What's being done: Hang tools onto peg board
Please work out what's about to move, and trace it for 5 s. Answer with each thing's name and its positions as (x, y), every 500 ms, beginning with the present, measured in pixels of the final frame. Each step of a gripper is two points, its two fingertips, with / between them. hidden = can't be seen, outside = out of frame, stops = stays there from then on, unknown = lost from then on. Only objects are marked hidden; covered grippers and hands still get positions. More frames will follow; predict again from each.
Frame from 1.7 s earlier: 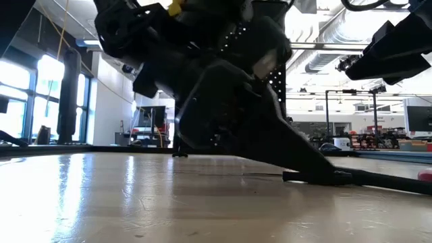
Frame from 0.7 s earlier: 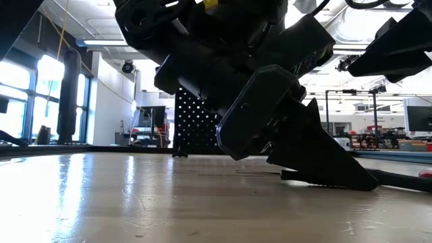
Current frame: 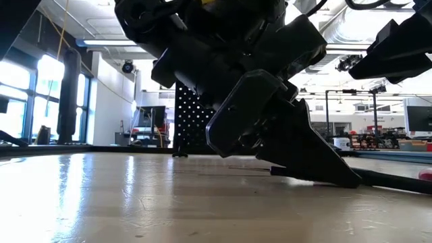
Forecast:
small black screwdriver: (285, 173) (282, 174) (280, 175) (280, 175) (280, 174) (281, 174) (283, 158) (286, 123) hidden hidden hidden
robot's left gripper: (349, 169)/(350, 170) (330, 176)/(331, 180) (314, 183)/(313, 193) (275, 181)/(269, 187) (273, 186)/(272, 186) (281, 177)/(281, 177) (282, 162)/(281, 162) (297, 115)/(296, 115) (262, 41)/(262, 41) outside outside
robot's right gripper: (376, 55)/(353, 74) (378, 53)/(355, 73) (389, 49)/(363, 71) (386, 54)/(361, 73) (384, 53)/(360, 72) (384, 53)/(360, 72) (380, 55)/(357, 72) (373, 33)/(351, 52) outside outside outside

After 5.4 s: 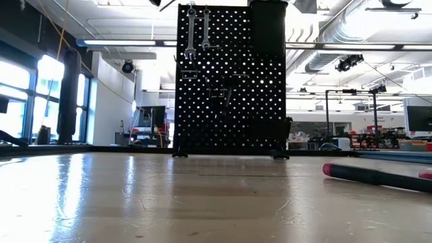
small black screwdriver: (170, 2) (186, 1) (211, 1) (215, 1) (215, 1) (215, 1) (215, 1) hidden (275, 39) (271, 64) (266, 88)
robot's left gripper: outside outside outside outside outside outside outside outside (212, 45)/(214, 39) (206, 38)/(206, 28) (203, 36)/(202, 27)
robot's right gripper: outside outside outside outside outside outside outside outside (263, 40)/(264, 41) (260, 70)/(261, 70) (257, 96)/(258, 96)

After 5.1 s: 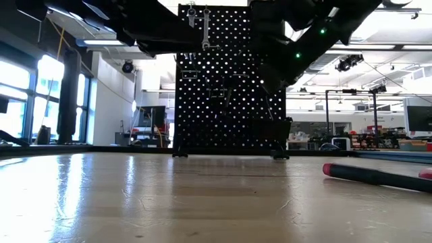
small black screwdriver: (265, 93) (266, 103) (269, 116) stops
large black screwdriver with red cap: (402, 181) (402, 181) (402, 181) (402, 181) (404, 180) (407, 178) (410, 176) hidden hidden hidden hidden
robot's left gripper: (203, 38)/(201, 29) (203, 38)/(201, 28) (202, 39)/(201, 30) (193, 53)/(188, 44) (177, 57)/(167, 45) (176, 57)/(168, 44) (178, 57)/(171, 44) (178, 57)/(171, 44) (178, 57)/(170, 44) (185, 61)/(179, 49) (187, 60)/(182, 47)
robot's right gripper: (257, 96)/(258, 96) (258, 103)/(259, 102) (255, 101)/(260, 101) (271, 74)/(274, 76) (314, 70)/(309, 75) (337, 164)/(332, 162) (338, 178)/(336, 176) (322, 143)/(322, 143) outside outside outside

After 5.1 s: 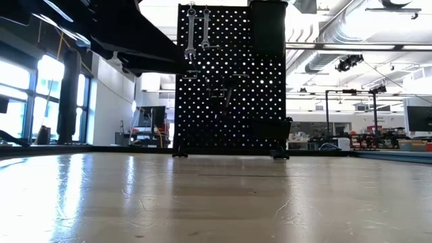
large black screwdriver with red cap: hidden (404, 106) (383, 52) (341, 7) (305, 2) (277, 3) (271, 3) (267, 3) (266, 3) (276, 2) hidden
robot's left gripper: (189, 59)/(184, 46) (203, 31)/(200, 15) outside outside outside outside outside outside outside outside outside
robot's right gripper: outside outside (364, 40)/(362, 40) outside outside outside outside outside outside outside outside

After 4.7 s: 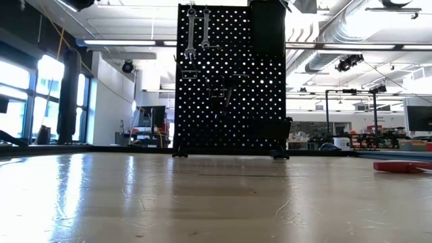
robot's right gripper: outside outside outside outside outside outside outside outside outside outside outside/(335, 4)

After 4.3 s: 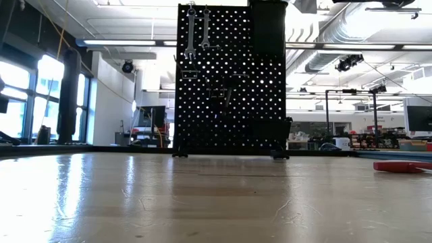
black wire stripper: hidden hidden hidden hidden hidden hidden (93, 186) (135, 180) (161, 176) (161, 176) (167, 174)
robot's left gripper: outside outside (165, 1)/outside (93, 23)/outside outside outside (77, 153)/(45, 170) (128, 114)/(113, 121) (131, 135)/(106, 145) (136, 158)/(113, 163) (134, 168)/(126, 169)
robot's right gripper: outside outside/(333, 1) outside/(337, 5) (353, 3)/(343, 13) (317, 46)/(313, 49) (315, 53)/(311, 55) (314, 53)/(311, 55) (314, 52)/(310, 54) (312, 49)/(309, 51) (311, 44)/(308, 48) (311, 44)/(308, 48)

